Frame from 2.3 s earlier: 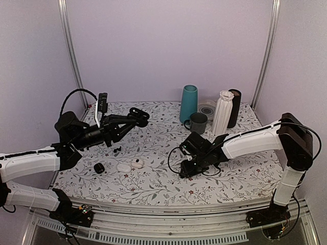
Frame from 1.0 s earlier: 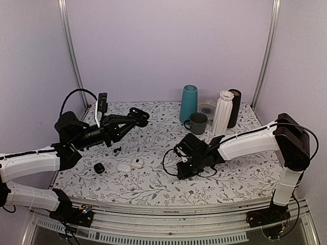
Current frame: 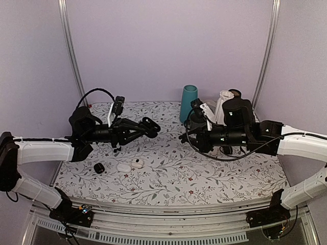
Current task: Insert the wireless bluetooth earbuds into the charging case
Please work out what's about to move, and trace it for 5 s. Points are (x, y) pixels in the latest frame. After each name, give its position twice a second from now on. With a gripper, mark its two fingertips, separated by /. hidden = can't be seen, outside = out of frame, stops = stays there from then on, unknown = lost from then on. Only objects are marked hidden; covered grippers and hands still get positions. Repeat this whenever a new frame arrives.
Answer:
black charging case: (150, 128) (154, 133) (157, 136) (160, 139) (160, 139) (159, 137) (158, 134) (157, 131) (157, 129) stops
robot's left gripper: (145, 129)/(145, 131) (153, 136)/(151, 139) (157, 140)/(155, 142) (158, 140)/(156, 143) (158, 140)/(156, 142) (156, 137)/(154, 139) (155, 135)/(153, 138) (154, 131)/(153, 134) (154, 130)/(153, 133) (153, 129)/(152, 132) (153, 127)/(151, 130)
robot's right gripper: (182, 138)/(183, 137) (167, 126)/(168, 126) (161, 132)/(161, 131) (157, 132)/(158, 131) (157, 132)/(158, 131) (155, 131)/(156, 130) (152, 131)/(155, 128) (153, 132)/(157, 127) (161, 120)/(167, 114) (168, 121)/(175, 116) (165, 123)/(172, 120)

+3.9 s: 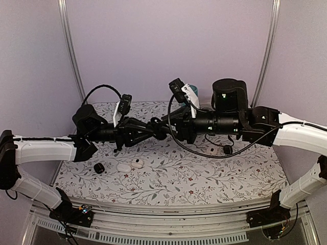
black charging case: (157, 129) (157, 128) (157, 127) (157, 126) (157, 126) (156, 126) (155, 127) (155, 126) (154, 125) (155, 126) (165, 133)
robot's left gripper: (154, 130)/(153, 133) (154, 129)/(153, 132) (153, 127)/(151, 130) (152, 126)/(151, 129) (152, 127)/(151, 130) (152, 127)/(151, 130) (153, 127)/(151, 130) (154, 126)/(152, 128) (153, 124)/(152, 127) (153, 123)/(151, 128) (142, 115)/(144, 124)
robot's right gripper: (157, 126)/(162, 120) (170, 117)/(177, 112) (166, 122)/(174, 119) (165, 126)/(171, 123) (172, 118)/(179, 115) (164, 125)/(171, 122) (166, 122)/(171, 116) (159, 132)/(162, 127) (158, 129)/(159, 127) (158, 129)/(160, 128) (171, 132)/(173, 131)

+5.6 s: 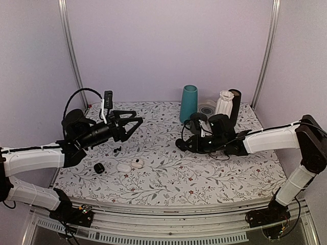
black charging case: (181, 145) (181, 154) (180, 154) (182, 154) (182, 154) (182, 154) (182, 154) (182, 154) (182, 154) hidden hidden
cream white charging case: (137, 163) (137, 163) (137, 163) (137, 163) (137, 163) (137, 163) (137, 163) hidden (146, 162) (152, 149) (155, 140)
robot's left gripper: (136, 113)/(142, 119) (133, 114)/(140, 120) (130, 117)/(139, 120) (126, 122)/(136, 122) (127, 138)/(139, 137) (131, 151)/(147, 153) (132, 157)/(147, 161) (136, 160)/(146, 163) (144, 160)/(152, 160) (151, 148)/(156, 142) (155, 140)/(157, 133)
robot's right gripper: (183, 146)/(186, 146) (182, 154)/(185, 155) (179, 153)/(185, 155) (180, 148)/(191, 152) (184, 143)/(197, 146) (187, 135)/(201, 138) (188, 135)/(202, 137) (189, 136)/(202, 138) (182, 143)/(195, 144) (166, 153)/(181, 150) (156, 146)/(171, 142)

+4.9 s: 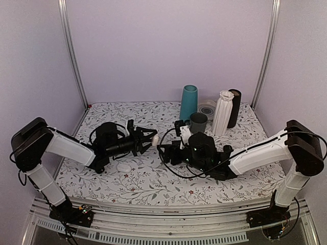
cream white charging case: (155, 140) (157, 137) (157, 136) (161, 133) (168, 130) (171, 140) (171, 145) (169, 150) (170, 153) (169, 149) (164, 135)
robot's left gripper: (155, 140)/(156, 133) (158, 139)/(159, 131) (157, 139)/(158, 131) (157, 141)/(157, 130) (149, 132)/(151, 126) (155, 128)/(157, 135) (167, 143)/(165, 154) (171, 150)/(168, 159) (170, 154)/(169, 158) (169, 153)/(168, 156) (162, 135)/(162, 139)
robot's right gripper: (157, 147)/(172, 143) (152, 141)/(166, 137) (155, 139)/(160, 137) (157, 138)/(162, 136) (166, 132)/(170, 131) (171, 145)/(173, 141) (172, 148)/(173, 144) (170, 156)/(170, 151) (172, 158)/(172, 154) (170, 160)/(171, 150) (175, 134)/(182, 124)

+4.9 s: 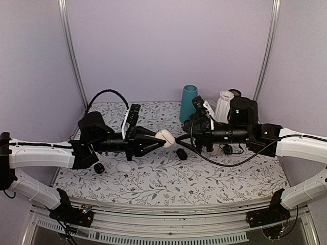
cream white charging case: (165, 138) (159, 122) (159, 122) (159, 121) (159, 120) (159, 120) (159, 120) (160, 122) (162, 125) stops
robot's left gripper: (163, 138)/(163, 142) (158, 122)/(158, 125) (158, 123)/(158, 125) (158, 122)/(157, 124) (158, 123)/(157, 126) (158, 122)/(157, 125) (158, 122)/(157, 124) (158, 121)/(157, 126) (160, 124)/(159, 134) (165, 130)/(165, 137) (164, 126)/(163, 132)
robot's right gripper: (176, 140)/(183, 129) (175, 121)/(180, 112) (166, 123)/(173, 113) (166, 117)/(175, 109) (167, 116)/(176, 109) (166, 118)/(169, 115) (166, 116)/(166, 115) (165, 117)/(166, 116) (168, 116)/(169, 115) stops

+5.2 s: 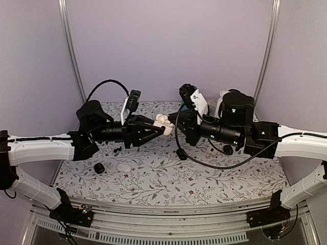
cream white charging case: (163, 125) (161, 125) (150, 121) (138, 119) (128, 117) (123, 118) (119, 118) stops
robot's left gripper: (163, 127)/(162, 131) (161, 132)/(161, 134) (151, 125)/(152, 127) (134, 121)/(135, 123) (128, 120)/(129, 122) (122, 121)/(123, 123) (118, 121)/(119, 122) (118, 121)/(118, 123) (117, 121)/(118, 123) (119, 122)/(119, 123) (120, 123)/(121, 125)
robot's right gripper: (168, 118)/(169, 117) (165, 119)/(170, 114) (164, 118)/(172, 111) (163, 121)/(172, 116) (161, 118)/(168, 118) (155, 121)/(162, 122) (154, 124)/(159, 124) (155, 127)/(159, 127) (154, 134)/(156, 134) (160, 148)/(162, 147) (155, 159)/(161, 155)

